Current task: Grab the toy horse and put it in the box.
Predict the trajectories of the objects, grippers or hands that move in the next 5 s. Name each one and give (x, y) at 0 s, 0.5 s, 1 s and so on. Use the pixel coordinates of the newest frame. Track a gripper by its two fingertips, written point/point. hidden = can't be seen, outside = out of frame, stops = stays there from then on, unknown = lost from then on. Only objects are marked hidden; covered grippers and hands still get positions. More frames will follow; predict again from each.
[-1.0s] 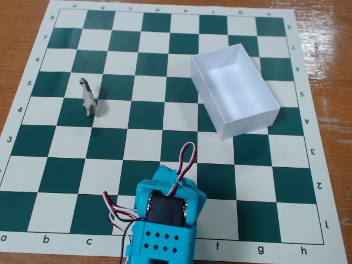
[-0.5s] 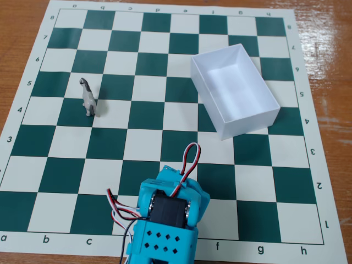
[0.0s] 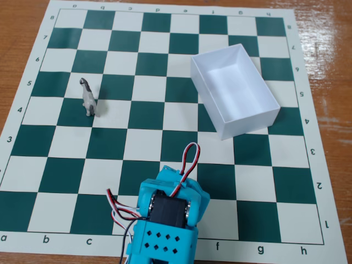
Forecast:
gripper: outside outside outside outside (153, 185)/(153, 185) (120, 139)/(120, 140) (97, 132)/(101, 142) (103, 130)/(113, 161) (117, 120)/(125, 156) (111, 121)/(119, 155) (106, 112)/(111, 131)

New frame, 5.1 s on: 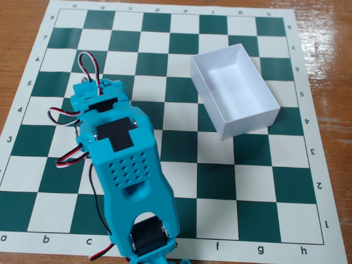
grey toy horse: (91, 98) hidden (154, 65) (216, 68) hidden hidden (234, 95) stops
gripper: (105, 114)/(108, 127) (100, 111)/(101, 116) (154, 100)/(154, 105) (205, 115)/(203, 119) (241, 111)/(239, 115) (246, 98)/(236, 119) (196, 142)/(196, 143) (168, 214)/(168, 214) outside outside outside

